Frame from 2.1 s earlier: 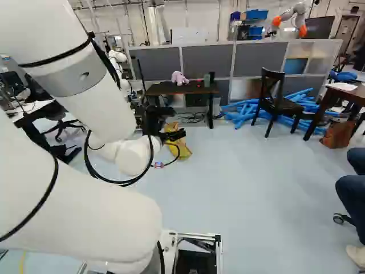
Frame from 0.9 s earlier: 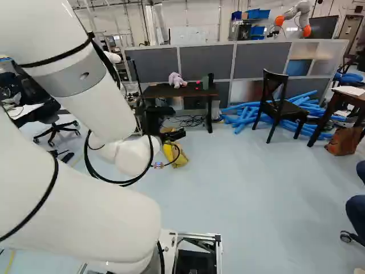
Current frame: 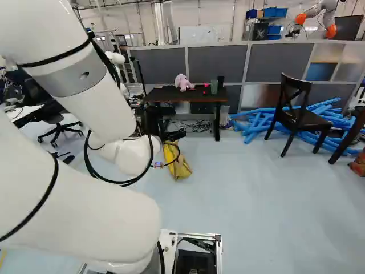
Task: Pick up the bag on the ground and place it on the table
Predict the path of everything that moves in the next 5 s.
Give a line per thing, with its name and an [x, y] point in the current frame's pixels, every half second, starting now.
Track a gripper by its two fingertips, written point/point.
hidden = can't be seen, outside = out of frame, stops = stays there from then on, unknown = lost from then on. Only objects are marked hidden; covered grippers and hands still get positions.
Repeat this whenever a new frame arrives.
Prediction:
yellow burlap tote bag: [177, 159] [183, 165] [185, 172] [187, 179] [186, 187] [185, 193] [184, 196] stops
black two-finger gripper: [153, 137]/[184, 132] [153, 137]/[184, 132] [153, 137]/[184, 132] [153, 137]/[184, 132] [153, 137]/[184, 132] [153, 137]/[184, 132] [154, 136]/[184, 131] [156, 135]/[185, 130] [158, 137]/[186, 132] [161, 141]/[188, 136] [163, 145]/[189, 141]

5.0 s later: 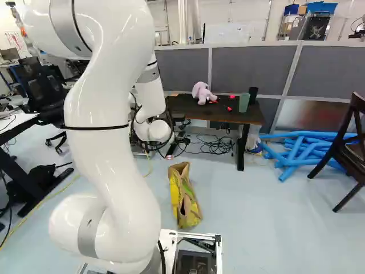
black two-finger gripper: [163, 145]/[189, 140] [163, 150]/[189, 145] [164, 154]/[189, 150] [165, 160]/[190, 154] [165, 164]/[190, 158] [166, 170]/[190, 163] [167, 174]/[190, 168] [168, 178]/[191, 172] [169, 182]/[191, 175] [170, 185]/[192, 178] [171, 188]/[192, 182]

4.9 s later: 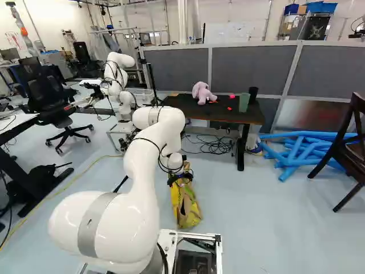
yellow burlap tote bag: [184, 196] [184, 196] [184, 196] [184, 196] [184, 195] [182, 194] [180, 193] [179, 192] [178, 192] stops
black two-finger gripper: [171, 187]/[192, 181] [172, 190]/[192, 184] [180, 190]/[184, 188] [180, 189]/[183, 188] [180, 188]/[182, 188] [178, 187]/[180, 186] [176, 185]/[179, 184] [175, 183]/[177, 183] [173, 182]/[175, 181] [171, 180]/[174, 180] [170, 178]/[173, 177]

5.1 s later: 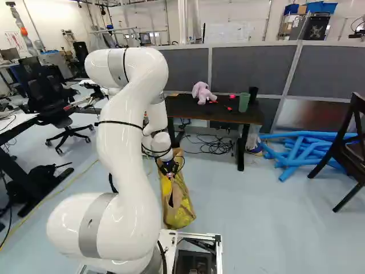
yellow burlap tote bag: [175, 190] [175, 187] [174, 183] [174, 180] [173, 178] [172, 175] [171, 172] [170, 169] [169, 166] [167, 162] [165, 157]
black two-finger gripper: [170, 178]/[173, 177] [169, 174]/[172, 173] [168, 169]/[171, 169] [167, 166]/[170, 165] [166, 163]/[169, 162] [165, 160]/[168, 159] [163, 156]/[167, 155] [161, 152]/[165, 151] [160, 148]/[163, 147] [158, 143]/[162, 142] [157, 137]/[160, 137]

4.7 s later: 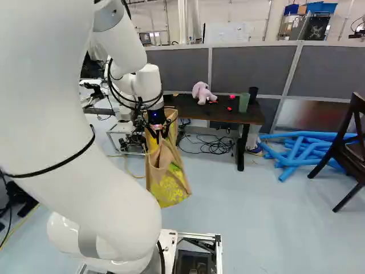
yellow burlap tote bag: [166, 160] [165, 156] [163, 152] [161, 146] [161, 142] [160, 137] stops
black two-finger gripper: [157, 140]/[161, 140] [156, 135]/[159, 135] [155, 129]/[158, 129] [154, 122]/[157, 121] [153, 114]/[157, 113] [152, 106]/[156, 106] [152, 103]/[156, 102] stops

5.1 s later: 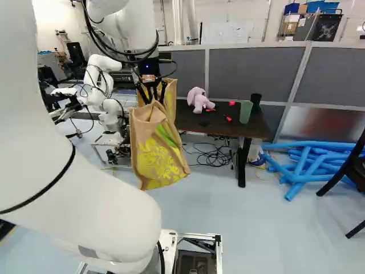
yellow burlap tote bag: [159, 136] [159, 136] [159, 136] [159, 136] [159, 136] [159, 136] [159, 136] [159, 136] [160, 133] [160, 129] [160, 126]

